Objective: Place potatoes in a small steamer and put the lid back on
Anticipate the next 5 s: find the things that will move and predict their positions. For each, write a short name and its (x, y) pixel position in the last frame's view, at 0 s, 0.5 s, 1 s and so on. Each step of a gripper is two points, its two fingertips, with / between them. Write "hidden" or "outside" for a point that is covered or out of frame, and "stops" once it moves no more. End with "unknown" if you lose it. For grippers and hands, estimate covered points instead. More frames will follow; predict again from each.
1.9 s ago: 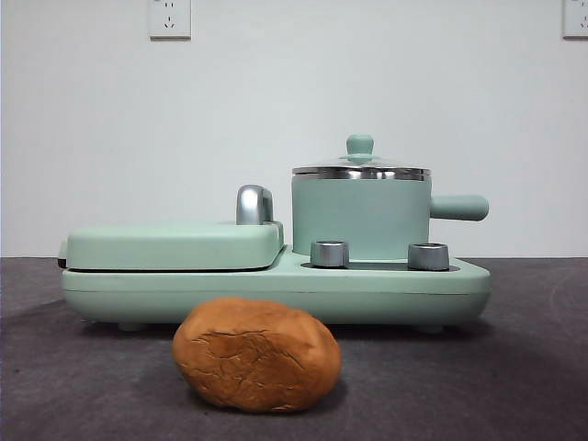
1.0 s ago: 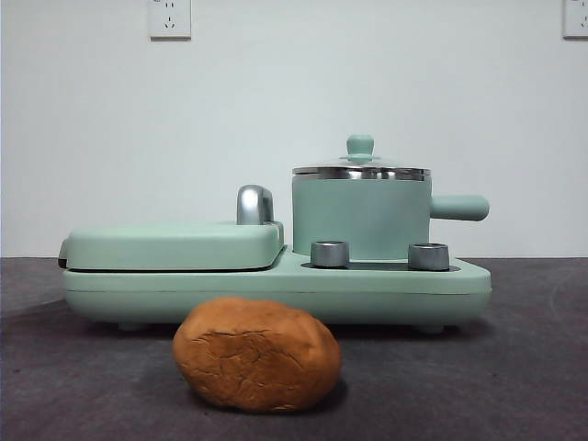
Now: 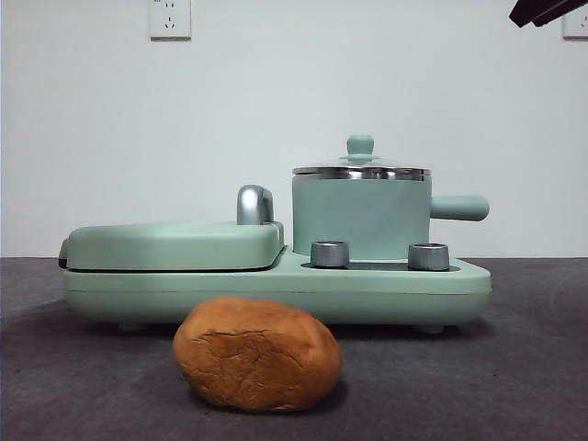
glass pot lid with green knob: (361, 163) (361, 163) (361, 163) (361, 163) (361, 163) (361, 163) (361, 163) (361, 163) (361, 162) (360, 160) (352, 128)
left gripper: outside outside (238, 50)/(272, 30) (313, 96)/(347, 83) (334, 124)/(368, 116) (346, 141)/(380, 135) (347, 147)/(381, 142) (352, 154)/(380, 150) (365, 152)/(376, 149) (365, 148)/(375, 146) (357, 114)/(367, 111)
right gripper: (514, 21)/(536, 24) (512, 20)/(535, 23) (507, 14)/(531, 17) (506, 14)/(530, 16) (505, 13)/(529, 15) (504, 11)/(529, 13) (502, 8)/(528, 11) stops

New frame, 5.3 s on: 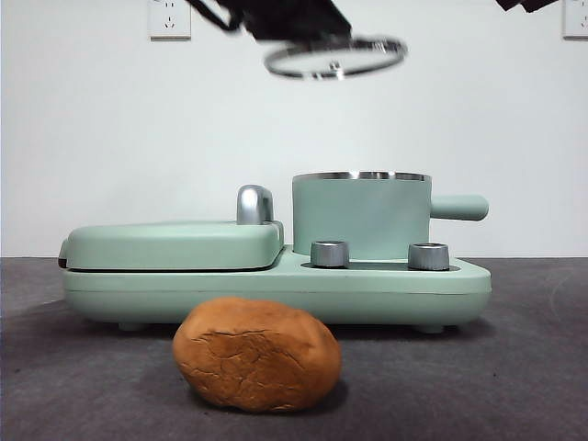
glass pot lid with green knob: (335, 56) (274, 2) hidden hidden (62, 0) (64, 0) (64, 0) hidden hidden hidden hidden
brown potato: (256, 355) (256, 355) (256, 355) (256, 355) (256, 355) (256, 355) (278, 281) (342, 72) (366, 49) (362, 135) hidden
right gripper: (501, 6)/(527, 9) (497, 8)/(523, 12) (466, 22)/(487, 34) (370, 84)/(393, 100) (262, 202)/(302, 199) (233, 315)/(277, 292) (268, 283)/(313, 259) (311, 127)/(372, 117) outside (348, 132)/(383, 125) (346, 185)/(376, 178)

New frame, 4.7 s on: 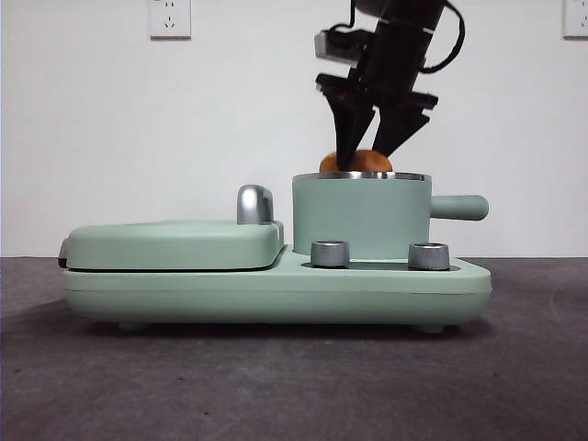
glass pot lid with green knob: hidden hidden hidden hidden (152, 0) (247, 52) (317, 94) (351, 120) (354, 141) (355, 152) (356, 158)
left gripper: outside outside outside outside outside (245, 26)/(261, 20) (320, 73)/(333, 69) (356, 104)/(366, 102) (358, 127)/(368, 124) (360, 139)/(370, 137) (362, 147)/(372, 144)
right gripper: (343, 168)/(376, 161) (348, 200)/(377, 193) (340, 204)/(385, 197) outside outside outside outside outside outside outside outside

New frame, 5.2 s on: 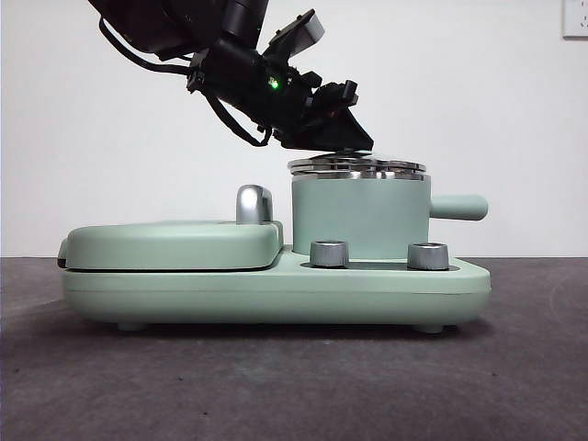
left gripper: (363, 149)/(373, 146) (366, 152)/(376, 150) (368, 150)/(378, 147) (373, 145)/(383, 141) (370, 146)/(380, 143) (367, 151)/(377, 149) (303, 100)/(312, 94) (199, 13)/(206, 2) outside outside outside

